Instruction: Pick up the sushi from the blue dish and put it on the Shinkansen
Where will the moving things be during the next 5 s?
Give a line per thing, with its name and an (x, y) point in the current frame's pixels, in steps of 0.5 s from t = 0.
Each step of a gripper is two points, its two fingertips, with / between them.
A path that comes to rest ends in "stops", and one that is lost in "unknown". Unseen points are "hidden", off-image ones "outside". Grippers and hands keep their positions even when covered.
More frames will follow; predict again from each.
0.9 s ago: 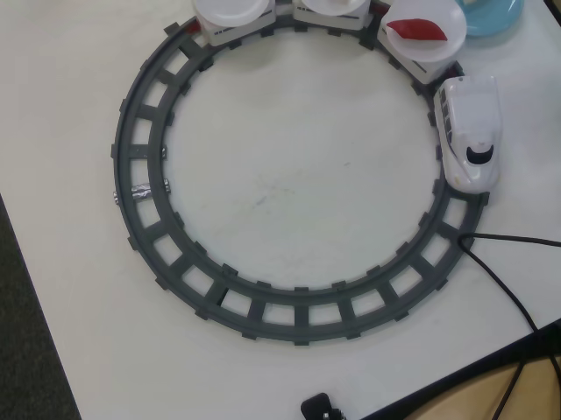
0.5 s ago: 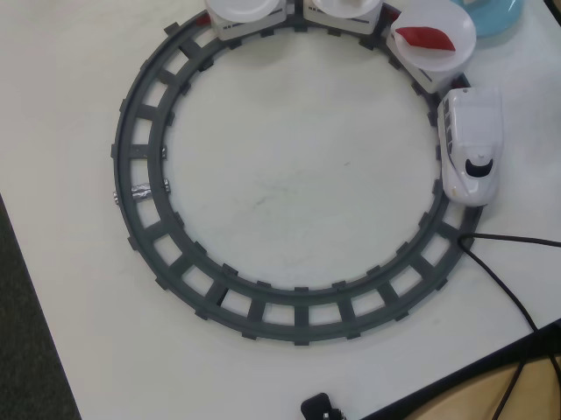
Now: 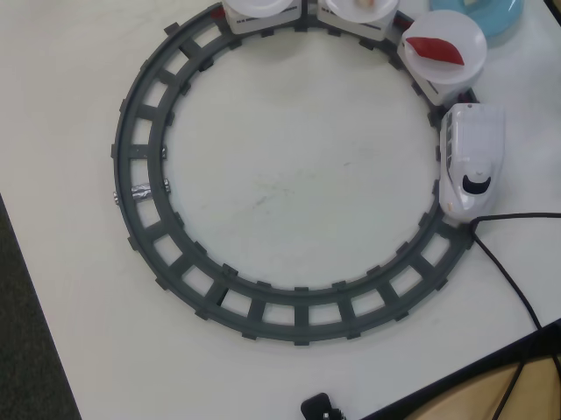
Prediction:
pale cream sushi: (471, 0) (471, 0) (471, 0) (471, 0) (471, 0) hidden hidden (505, 15) (487, 23) (464, 34) (452, 42)
white toy Shinkansen locomotive: (472, 161) (470, 177) (465, 192) (460, 206) (454, 221) (448, 235) (438, 248) (424, 261) (412, 272) (400, 282) (386, 290)
train car with white plate: (443, 55) (451, 68) (459, 82) (466, 96) (472, 110) (476, 126) (478, 141) (477, 158) (475, 173) (472, 189) (466, 204)
train car with white plate: (359, 6) (375, 10) (388, 15) (401, 21) (414, 29) (426, 38) (438, 49) (448, 61) (456, 75) (464, 89) (469, 103)
train car with white plate: (262, 3) (277, 1) (292, 1) (306, 0) (321, 0) (335, 2) (351, 5) (367, 8) (381, 13) (394, 17) (406, 24)
red tuna sushi: (436, 50) (444, 63) (450, 76) (456, 89) (461, 104) (464, 118) (466, 133) (466, 149) (464, 163) (461, 177) (455, 191)
red and white octopus sushi: (366, 0) (379, 0) (393, 4) (406, 9) (420, 16) (432, 24) (443, 37) (454, 50) (462, 64) (469, 78) (474, 93)
white robot gripper: outside outside outside outside (479, 7)/(465, 0) outside outside (515, 22)/(501, 4) (497, 31)/(482, 14) (473, 42)/(459, 25) (461, 50)/(447, 33)

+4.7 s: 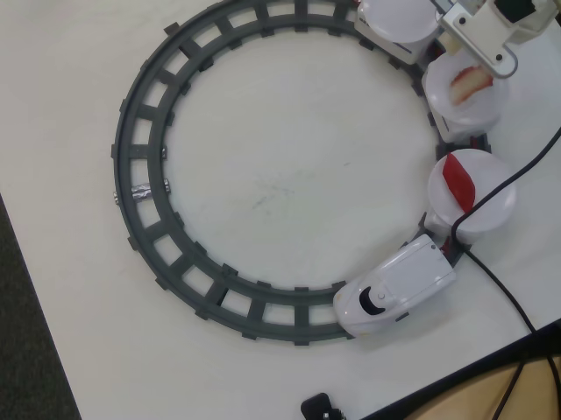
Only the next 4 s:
pale cream sushi: (455, 39) (451, 44) (447, 50) (447, 58) (453, 70) (458, 71) (468, 70) (474, 84) (479, 98)
white toy Shinkansen locomotive: (395, 286) (379, 293) (363, 300) (346, 305) (329, 309) (311, 312) (294, 312) (276, 310) (259, 308)
train car with white plate: (471, 195) (464, 209) (457, 223) (448, 237) (438, 250) (427, 262) (414, 273) (399, 282) (385, 291)
train car with white plate: (467, 94) (471, 109) (475, 123) (477, 138) (478, 153) (478, 168) (474, 184) (469, 199) (463, 214)
train car with white plate: (400, 19) (410, 28) (421, 37) (432, 47) (444, 60) (451, 73) (459, 86) (466, 99) (472, 113)
red tuna sushi: (459, 182) (453, 197) (447, 212) (439, 225) (430, 237) (419, 248) (407, 259) (392, 267) (378, 275)
red and white octopus sushi: (472, 84) (475, 99) (479, 114) (482, 130) (483, 145) (482, 161) (479, 177) (473, 192) (467, 208)
white robot gripper: (464, 46)/(450, 30) (460, 52)/(446, 35) (456, 58)/(442, 41) (456, 66)/(441, 49) (462, 77)/(447, 60) (469, 79)/(451, 59) (489, 77)/(458, 37) (499, 109)/(501, 56) (508, 142)/(543, 75)

